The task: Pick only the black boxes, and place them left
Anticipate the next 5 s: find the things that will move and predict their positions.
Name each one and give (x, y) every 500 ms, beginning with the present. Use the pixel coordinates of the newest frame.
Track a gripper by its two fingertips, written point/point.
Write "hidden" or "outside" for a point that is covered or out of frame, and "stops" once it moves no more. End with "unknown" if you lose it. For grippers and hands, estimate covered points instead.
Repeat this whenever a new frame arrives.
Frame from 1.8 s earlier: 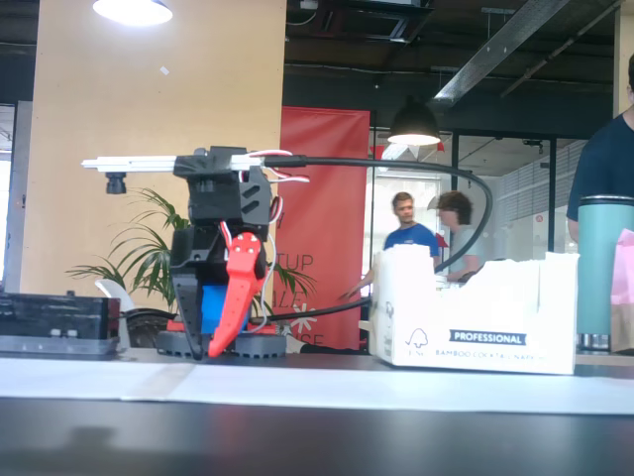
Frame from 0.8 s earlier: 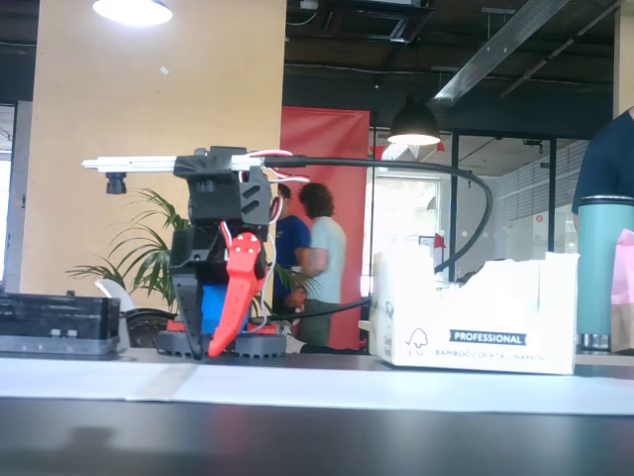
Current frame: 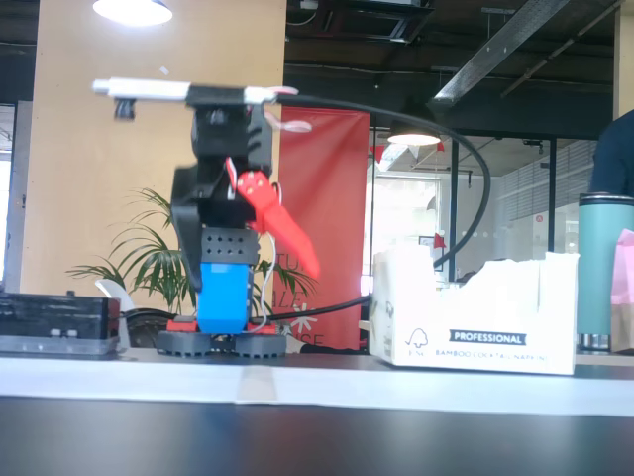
black and white box: hidden hidden hidden hidden hidden hidden hidden (1, 319) (188, 315) (381, 181) (455, 120)
green cube: hidden hidden hidden hidden hidden hidden hidden hidden (7, 345) (50, 347) (86, 348)
gripper: (209, 293)/(319, 293) (160, 199)/(281, 219) (78, 125)/(206, 163) (2, 78)/(135, 119) outside/(65, 182) outside/(12, 230) outside/(26, 344) outside/(9, 418) (170, 379)/(217, 384) (380, 234)/(425, 224) (472, 163)/(506, 143)

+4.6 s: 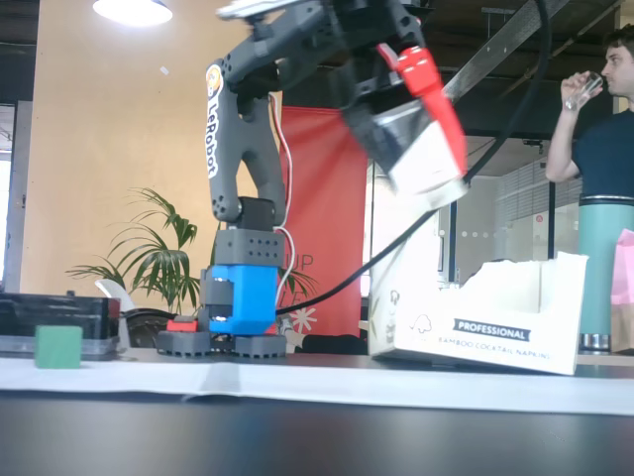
black and white box: (421, 155) (464, 111) (481, 199) (497, 286) (504, 321) stops
black and white box: hidden hidden hidden (8, 316) (26, 317) (57, 318) (85, 319) (109, 320) (142, 321) (191, 288) (247, 230)
green cube: (58, 347) (93, 348) (129, 349) (165, 351) (200, 352) (233, 353) (263, 354) (284, 355) (311, 356) (343, 357) (376, 358)
yellow cube: hidden hidden hidden hidden hidden hidden (0, 358) (5, 359) (32, 361) (75, 362) (121, 363)
gripper: (415, 214)/(458, 201) (474, 156)/(508, 135) (459, 218)/(490, 204) (463, 253)/(552, 233) (457, 218)/(531, 205) (363, 125)/(458, 125) (201, 97)/(326, 116) (110, 150)/(250, 174) (85, 232)/(230, 258) (112, 317)/(257, 340) (172, 357)/(217, 359)

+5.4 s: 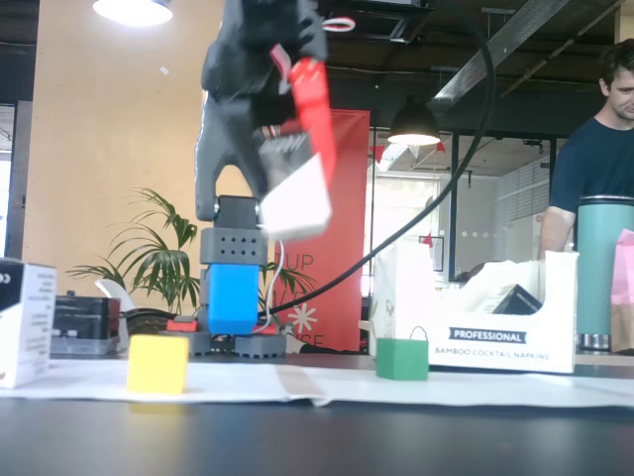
black and white box: (292, 183) (396, 123) (429, 154) (439, 209) hidden hidden hidden hidden hidden hidden hidden
black and white box: (8, 323) (27, 324) (56, 324) (93, 325) (124, 327) (164, 329) (205, 330) (240, 332) (278, 332) (319, 334) (362, 336)
green cube: (402, 359) (422, 360) (448, 361) (476, 362) (501, 363) (531, 364) (562, 366) (589, 367) (615, 368) hidden hidden
yellow cube: (157, 364) (185, 365) (220, 366) (259, 368) (292, 369) (333, 370) (374, 372) (409, 373) (446, 375) (488, 377) (531, 378)
orange cube: hidden hidden hidden hidden hidden hidden hidden hidden (261, 355) (288, 356) (323, 357)
gripper: (275, 221)/(318, 217) (404, 116)/(436, 102) (422, 171)/(447, 157) (427, 228)/(457, 221) (433, 228)/(521, 215) (431, 189)/(518, 172) (358, 112)/(462, 94) (255, 126)/(385, 122) (207, 155)/(362, 150) (198, 237)/(364, 238) (244, 308)/(424, 297)

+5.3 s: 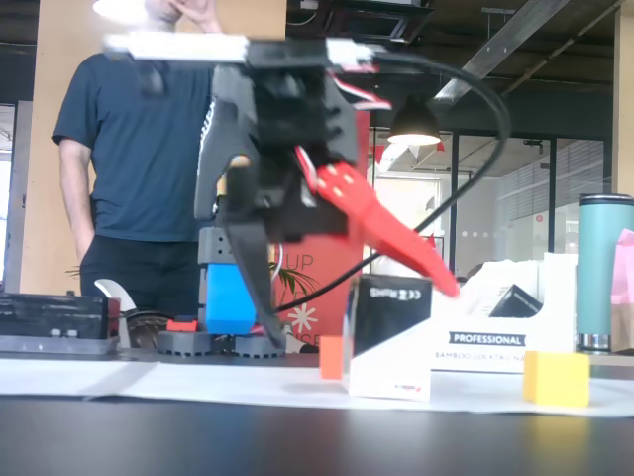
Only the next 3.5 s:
black and white box: (387, 337) (364, 295) (383, 203) (474, 95) (449, 134) (462, 197) (439, 284) (436, 284)
yellow cube: (557, 379) (593, 380) (628, 380) hidden hidden hidden hidden hidden
orange cube: (344, 357) hidden (399, 358) (427, 359) (463, 360) (488, 361) (524, 363) (545, 364)
gripper: (293, 364)/(476, 352) (351, 408)/(412, 403) (385, 223)/(435, 208) (501, 107)/(535, 83) (469, 167)/(499, 150) (464, 234)/(505, 229) (455, 191)/(542, 174) (381, 39)/(383, 38)

